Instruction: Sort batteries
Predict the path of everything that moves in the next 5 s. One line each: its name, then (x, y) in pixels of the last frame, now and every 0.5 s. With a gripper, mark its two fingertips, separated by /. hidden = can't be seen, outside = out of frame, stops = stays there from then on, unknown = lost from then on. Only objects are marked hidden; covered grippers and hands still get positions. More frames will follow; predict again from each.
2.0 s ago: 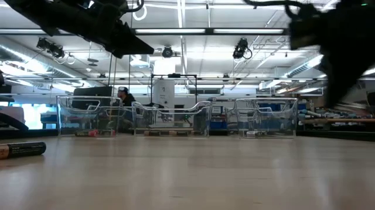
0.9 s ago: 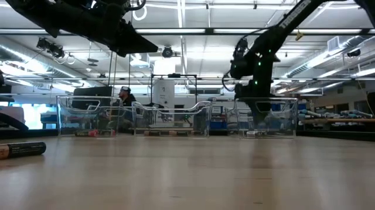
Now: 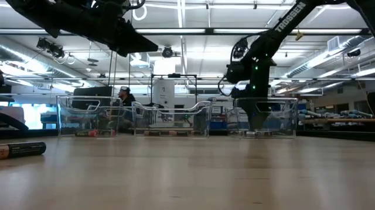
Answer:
black and copper battery: (21, 150) (21, 150) (21, 150) (21, 150) (21, 150) (20, 150) (18, 149) (109, 108) (148, 98) (166, 106) (167, 122)
robot's left gripper: (158, 49)/(158, 49) (135, 46)/(135, 45) (66, 99)/(66, 98) (40, 127)/(38, 122) (36, 133)/(41, 124) (22, 159)/(29, 153) (25, 163)/(24, 163) (106, 113)/(106, 113) (162, 83)/(163, 83) (170, 107)/(171, 107) (168, 123)/(168, 123)
robot's right gripper: (253, 131)/(258, 130) (261, 84)/(261, 84) (276, 84)/(276, 84) (277, 80)/(277, 80) (275, 80)/(276, 80) (276, 80)/(276, 80) (276, 80)/(276, 80) (276, 79)/(276, 79) (275, 79)/(275, 79) (262, 78)/(262, 78) (254, 79)/(254, 79)

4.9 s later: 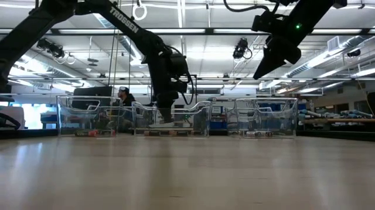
black and copper battery: (167, 121) (166, 126) (164, 132) (168, 133) stops
robot's left gripper: (168, 121)/(169, 121) (166, 125)/(166, 125) (163, 131)/(163, 131) (168, 128)/(168, 129) (187, 103)/(187, 103) (192, 61)/(192, 60) (157, 45)/(157, 44) (129, 36)/(129, 36) (115, 49)/(115, 49) (104, 41)/(104, 41) (103, 43)/(103, 43)
robot's right gripper: (255, 78)/(255, 78) (251, 80)/(251, 80) (247, 78)/(247, 78) (245, 76)/(245, 76) (243, 61)/(243, 61) (233, 61)/(233, 61) (249, 74)/(249, 74) (272, 75)/(272, 75) (286, 76)/(286, 76) (290, 68)/(290, 68) (286, 77)/(286, 77)

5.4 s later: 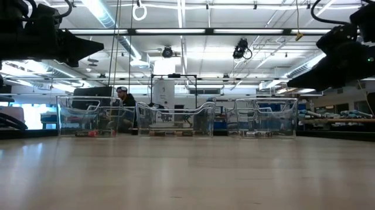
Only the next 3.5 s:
robot's left gripper: (104, 47)/(104, 47) (104, 49)/(104, 49) (103, 47)/(103, 47) (103, 56)/(103, 56) stops
robot's right gripper: (287, 85)/(287, 85) (296, 81)/(296, 81) (290, 66)/(290, 66) (283, 86)/(283, 86) stops

